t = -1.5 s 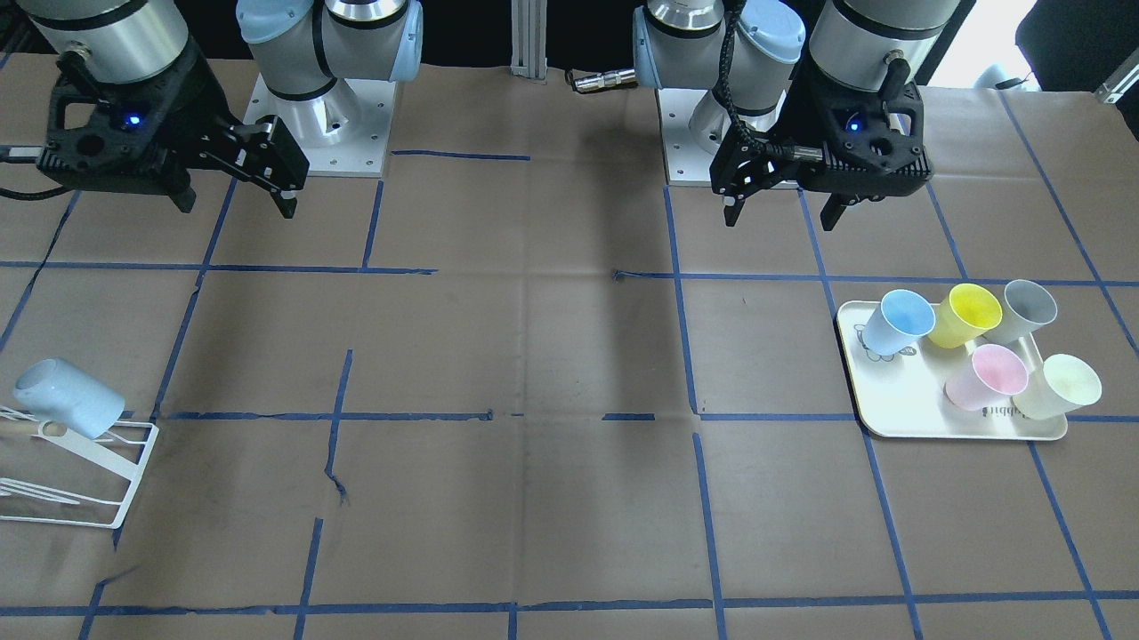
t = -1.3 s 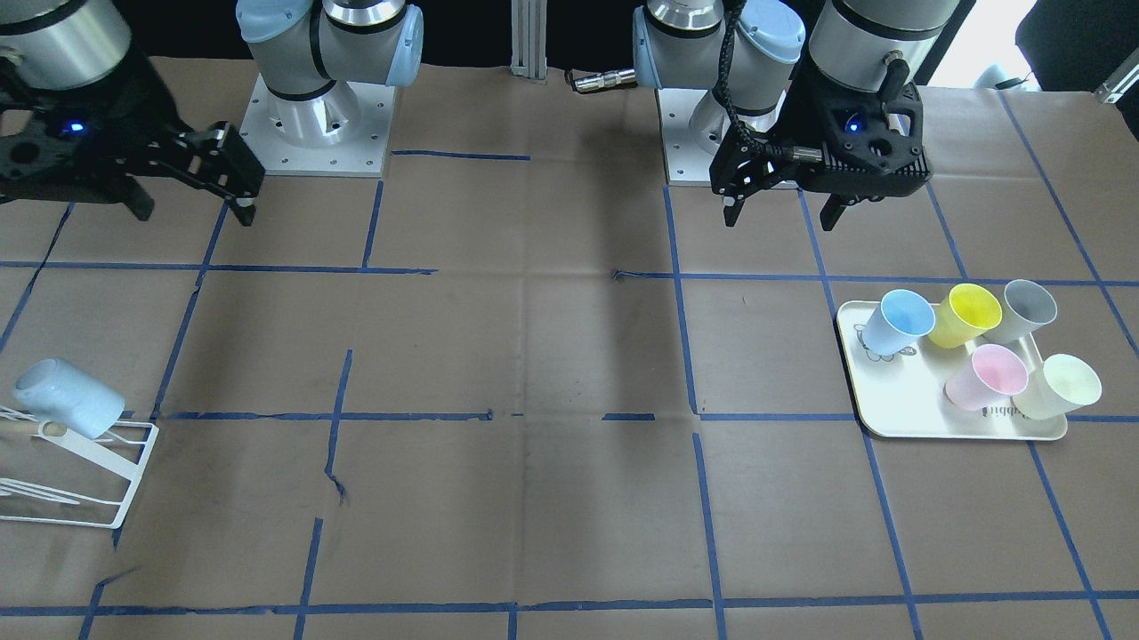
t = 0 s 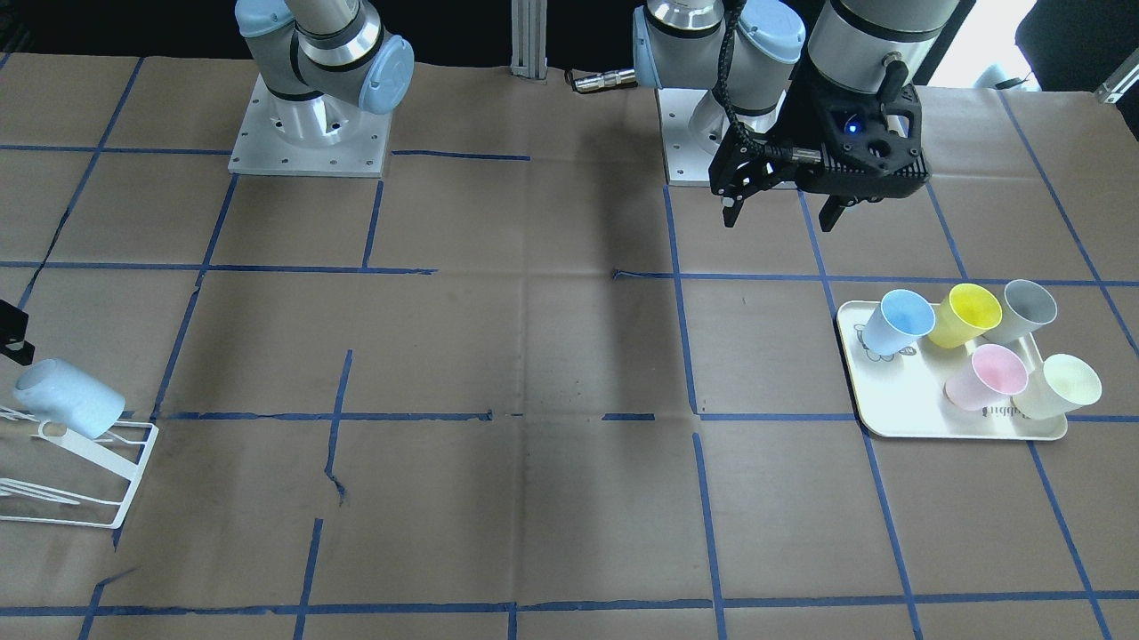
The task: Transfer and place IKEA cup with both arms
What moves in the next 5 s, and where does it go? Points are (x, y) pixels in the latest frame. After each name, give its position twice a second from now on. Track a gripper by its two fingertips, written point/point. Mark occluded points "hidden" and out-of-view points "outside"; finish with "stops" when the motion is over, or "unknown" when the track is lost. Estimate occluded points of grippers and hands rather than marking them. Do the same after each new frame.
light blue cup: (69, 396) (69, 396) (69, 396) (69, 396) (69, 397) (69, 399) (63, 392) (39, 362) (30, 324) (61, 261) (194, 211)
robot's left gripper: (818, 227)/(731, 222) (817, 227)/(730, 223) (816, 228)/(730, 223) (816, 227)/(730, 223) (817, 227)/(730, 222) (817, 226)/(730, 222) (817, 226)/(730, 222) (818, 226)/(732, 221) (832, 220)/(749, 210) (838, 197)/(768, 168) (791, 173)/(740, 133)
robot's right gripper: (35, 359)/outside (84, 371)/(1, 385) (102, 373)/(22, 387) (112, 383)/(33, 395) (107, 384)/(28, 395) (102, 386)/(40, 394) (92, 385)/(34, 392) (55, 364)/outside (34, 296)/outside (94, 228)/(38, 244) (226, 154)/(203, 183)

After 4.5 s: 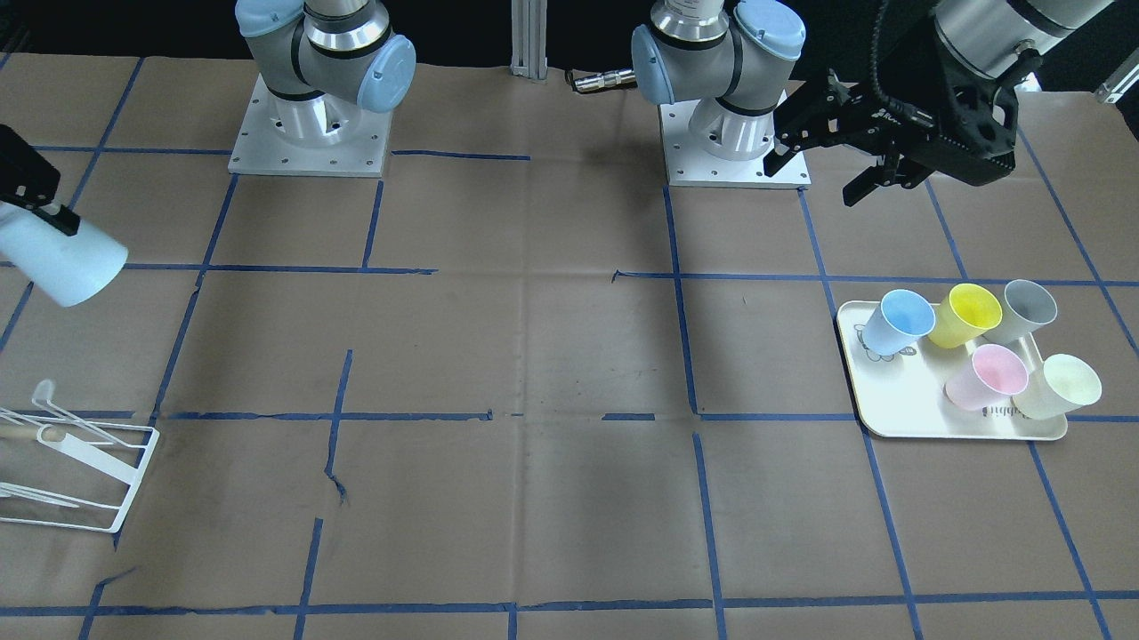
light blue cup: (64, 256) (206, 206) (348, 156) (466, 136) (511, 136) (523, 137) (523, 137) (523, 137) (524, 138) (529, 140) (545, 151)
robot's left gripper: (837, 195)/(768, 165) (785, 171)/(735, 129) (736, 157)/(705, 99) (691, 135)/(671, 52) (642, 123)/(620, 39) (619, 146)/(595, 66) (579, 139)/(551, 58) (562, 128)/(544, 81) (550, 106)/(549, 102) stops
robot's right gripper: (107, 222)/(54, 239) (235, 147)/(215, 178) (345, 116)/(344, 155) (454, 116)/(453, 157) (504, 113)/(504, 156) (506, 113)/(506, 156) (506, 113)/(506, 156) (506, 113)/(506, 156) (506, 114)/(506, 156) (497, 108)/(498, 160) (444, 119)/(449, 175)

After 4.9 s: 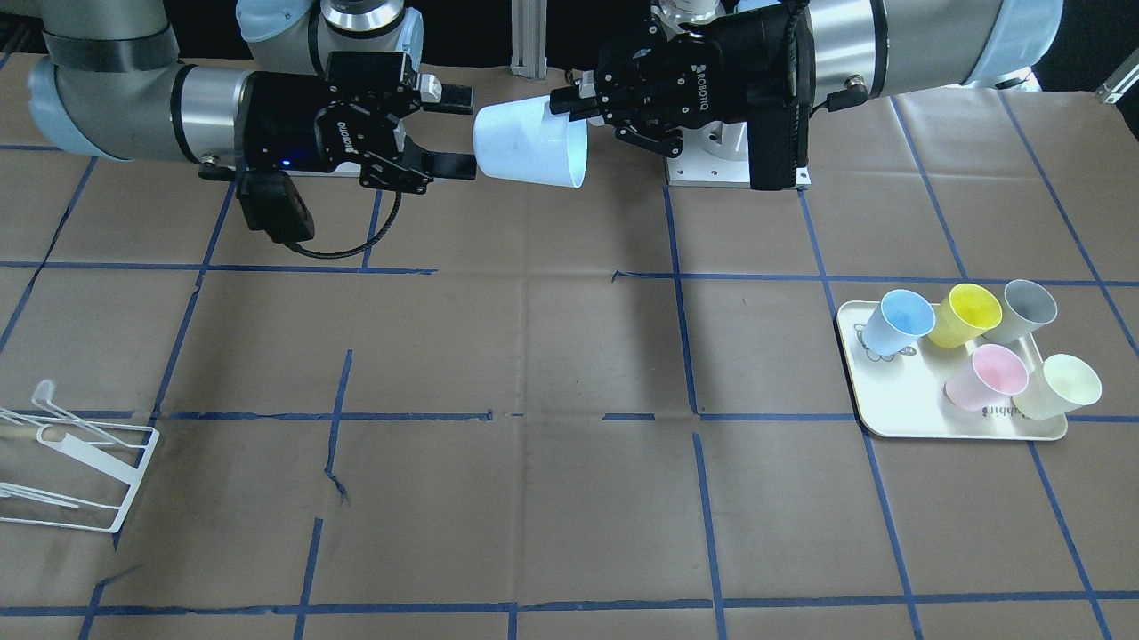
light blue cup: (532, 142) (586, 178) (659, 220) (775, 274) (891, 329) (911, 363) stops
robot's left gripper: (551, 110)/(550, 106) (567, 120)/(566, 117) (670, 202)/(668, 201) (834, 273)/(832, 272) (896, 332)/(895, 331) (896, 354)/(894, 354) (900, 356)/(895, 355) (928, 361)/(888, 347) (972, 339)/(903, 314) (950, 293)/(871, 267) (857, 228)/(772, 212)
robot's right gripper: (469, 112)/(472, 170) (345, 135)/(351, 188) (296, 156)/(274, 199) (290, 208)/(219, 227) (289, 240)/(196, 232) (296, 246)/(204, 233) (291, 245)/(199, 231) (288, 246)/(196, 232) stops

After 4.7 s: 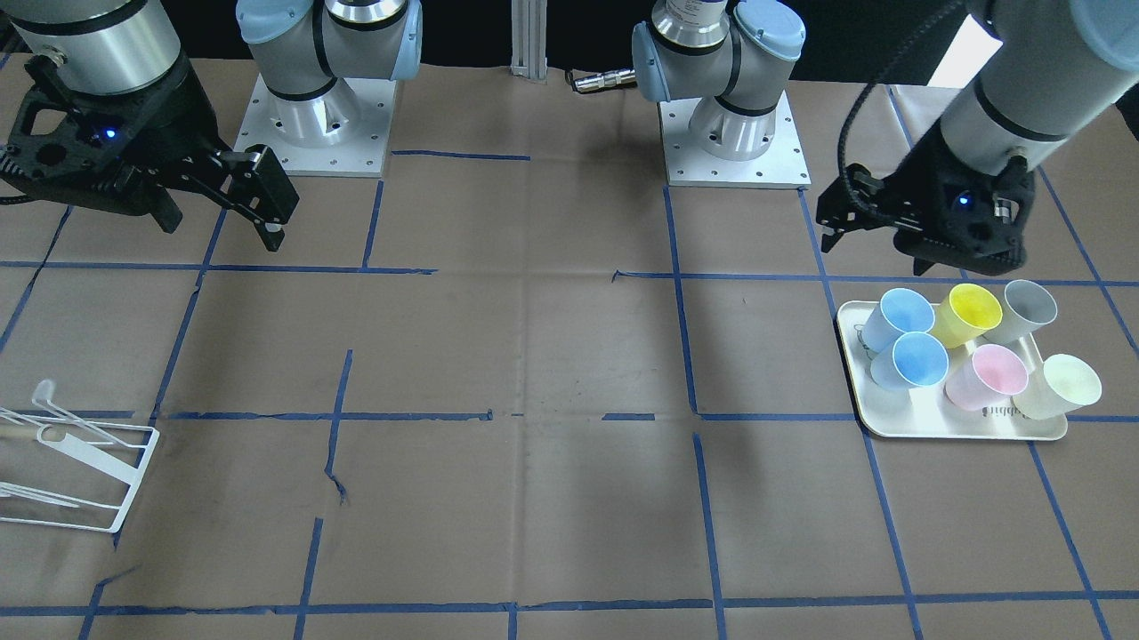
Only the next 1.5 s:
robot's left gripper: (911, 268)/(828, 247) (827, 201)/(741, 187) (797, 184)/(714, 172) (793, 187)/(711, 175)

